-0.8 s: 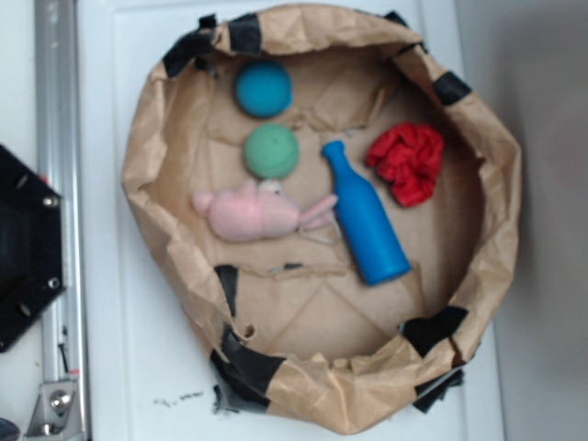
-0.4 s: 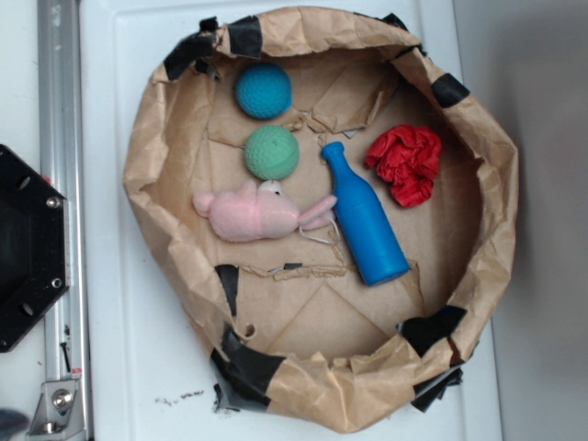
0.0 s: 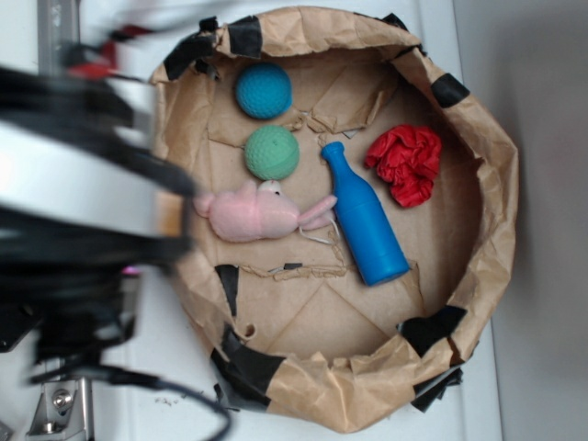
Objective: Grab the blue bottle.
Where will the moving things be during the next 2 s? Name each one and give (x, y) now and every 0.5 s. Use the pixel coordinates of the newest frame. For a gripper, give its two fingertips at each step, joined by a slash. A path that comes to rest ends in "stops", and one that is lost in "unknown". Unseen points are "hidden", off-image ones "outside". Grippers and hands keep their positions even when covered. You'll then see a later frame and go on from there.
blue bottle: (367, 219) (367, 219) (367, 219) (363, 202) (356, 175)
robot gripper: outside outside (342, 230)/(388, 204) (344, 218)/(382, 184) (347, 199)/(372, 152)

